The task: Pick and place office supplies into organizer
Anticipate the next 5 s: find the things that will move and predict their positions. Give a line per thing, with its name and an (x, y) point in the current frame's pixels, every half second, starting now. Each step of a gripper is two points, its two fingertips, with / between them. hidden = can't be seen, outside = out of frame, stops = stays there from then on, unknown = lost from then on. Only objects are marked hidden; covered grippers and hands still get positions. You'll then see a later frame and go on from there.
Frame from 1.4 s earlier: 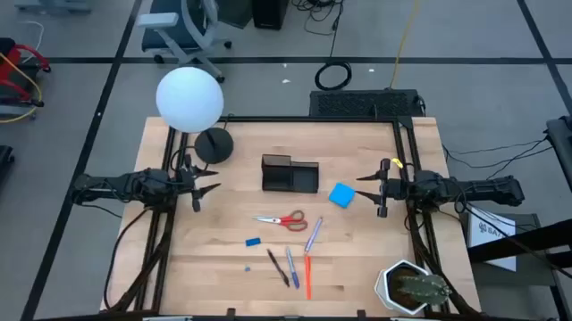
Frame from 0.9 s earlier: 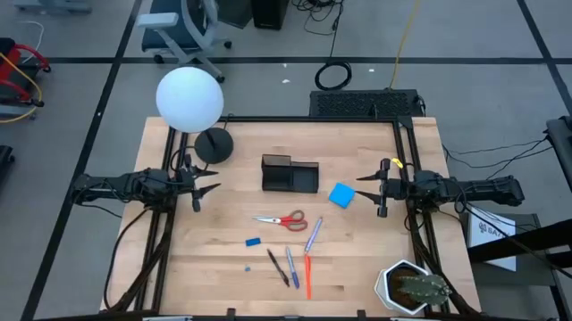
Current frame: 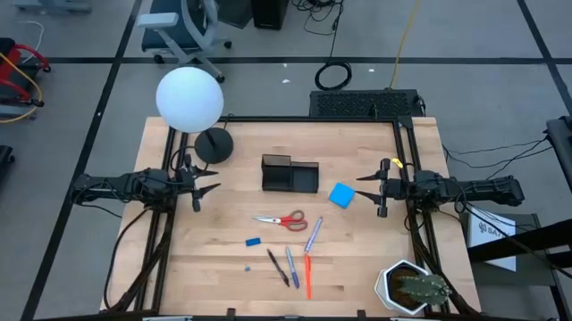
robot's left gripper: (219, 174)/(221, 184) (219, 174)/(221, 184) (219, 174)/(221, 184) (219, 174)/(221, 184) (219, 174)/(221, 184) (219, 174)/(221, 184) (218, 172)/(220, 182) (213, 160)/(212, 168) (209, 157)/(205, 162) (207, 155)/(200, 155) (207, 156)/(200, 154)
robot's right gripper: (354, 193)/(355, 182) (354, 192)/(355, 182) (354, 192)/(355, 182) (354, 192)/(355, 182) (356, 190)/(355, 182) (360, 174)/(358, 171) (370, 154)/(367, 156) (374, 149)/(370, 150) (364, 152)/(359, 149) (345, 153)/(343, 145) (329, 169)/(328, 156)

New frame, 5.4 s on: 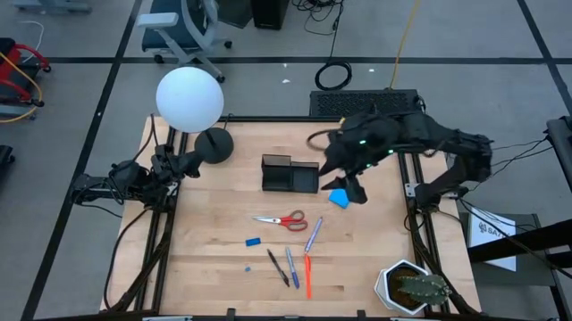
light purple pen: (314, 235) (314, 235) (314, 235) (314, 235) (314, 235) (314, 235) (314, 235) (314, 235) (314, 233) (309, 223) (285, 206)
robot's right gripper: (320, 190)/(317, 178) (323, 200)/(316, 190) (316, 212)/(308, 204) (324, 231)/(315, 225) (316, 234)/(307, 228) (315, 236)/(307, 230) (323, 234)/(315, 228) (321, 233)/(319, 232) (322, 231)/(321, 231) (316, 223)/(316, 222) (282, 207)/(282, 206)

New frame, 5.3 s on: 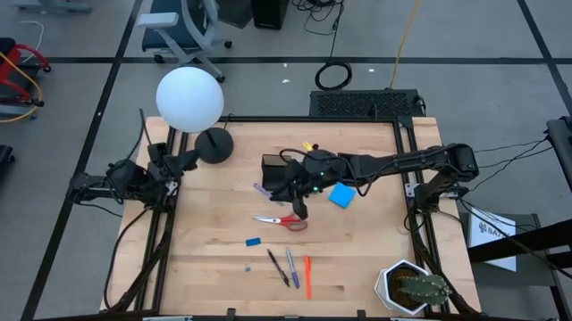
light purple pen: (269, 195) (262, 184) (259, 169) (258, 166) (259, 166) (259, 165) (259, 165) (260, 163) (260, 163) (261, 159) (267, 151)
robot's left gripper: (202, 151)/(196, 152) (218, 150)/(215, 158) (237, 148)/(236, 158) (251, 152)/(250, 161) (262, 152)/(262, 161) (264, 147)/(264, 153) (264, 151)/(263, 153) (264, 151)/(263, 153) (264, 148)/(264, 150) (266, 150)/(266, 153) (274, 142)/(275, 144)
robot's right gripper: (269, 197)/(269, 196) (261, 184)/(261, 183) (259, 172)/(259, 171) (259, 170)/(259, 169) (259, 170)/(259, 169) (259, 170)/(259, 169) (259, 169)/(259, 166) (259, 168)/(259, 164) (263, 162)/(263, 159) (288, 131)/(289, 128) (289, 128)/(291, 126)

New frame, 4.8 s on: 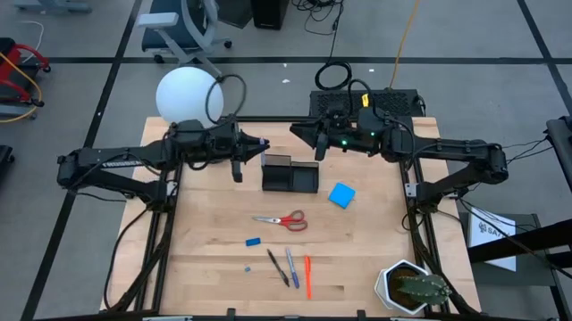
light purple pen: (263, 152) (273, 150) (271, 151) (274, 153) (278, 156) (279, 158) (280, 160) stops
robot's left gripper: (269, 143)/(269, 146) (279, 140)/(280, 143) (277, 140)/(277, 142) (277, 143)/(278, 145) (285, 147)/(286, 149) (286, 148)/(286, 150) (285, 148)/(288, 155) (286, 156)/(286, 163) (270, 157)/(268, 165) (263, 163)/(261, 171) (263, 174)/(260, 181)
robot's right gripper: (290, 127)/(292, 125) (289, 128)/(290, 126) (289, 132)/(290, 129) (289, 131)/(290, 129) (289, 130)/(290, 128) (289, 130)/(290, 128) (289, 131)/(290, 129) (289, 133)/(290, 131) (287, 144)/(287, 141) (290, 170)/(289, 166) (295, 201)/(292, 196)

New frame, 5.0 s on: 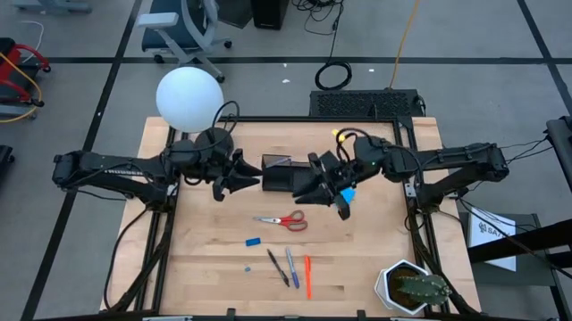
robot's right gripper: (295, 201)/(292, 196) (291, 214)/(288, 208) (304, 243)/(300, 238) (310, 241)/(298, 229) (315, 249)/(301, 238) (312, 269)/(296, 260) (315, 270)/(298, 263) (318, 281)/(302, 277) (319, 278)/(303, 276) (313, 273)/(298, 270) (317, 274)/(303, 271)

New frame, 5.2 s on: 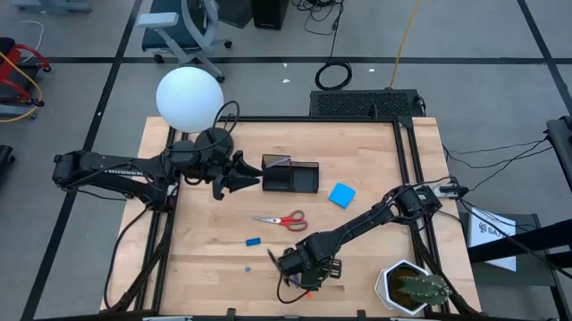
orange pen: (308, 277) (308, 277) (309, 277) (308, 275) (299, 266) (277, 241) (248, 248) (227, 271) stops
robot's left gripper: (263, 174)/(259, 181) (263, 174)/(259, 181) (263, 174)/(259, 181) (263, 174)/(259, 181) (263, 174)/(259, 181) (263, 172)/(260, 179) (263, 170)/(259, 174) (256, 184)/(249, 189) (255, 204)/(248, 211) (226, 196)/(224, 207) (224, 228)/(223, 241)
robot's right gripper: (316, 273)/(304, 271) (313, 272)/(306, 270) (312, 271)/(310, 270) (313, 268)/(312, 267) (306, 256)/(305, 255) (284, 239)/(283, 238) (263, 233)/(263, 233) (265, 231)/(265, 231) (287, 217)/(287, 217) (287, 187)/(287, 187) (283, 175)/(283, 175)

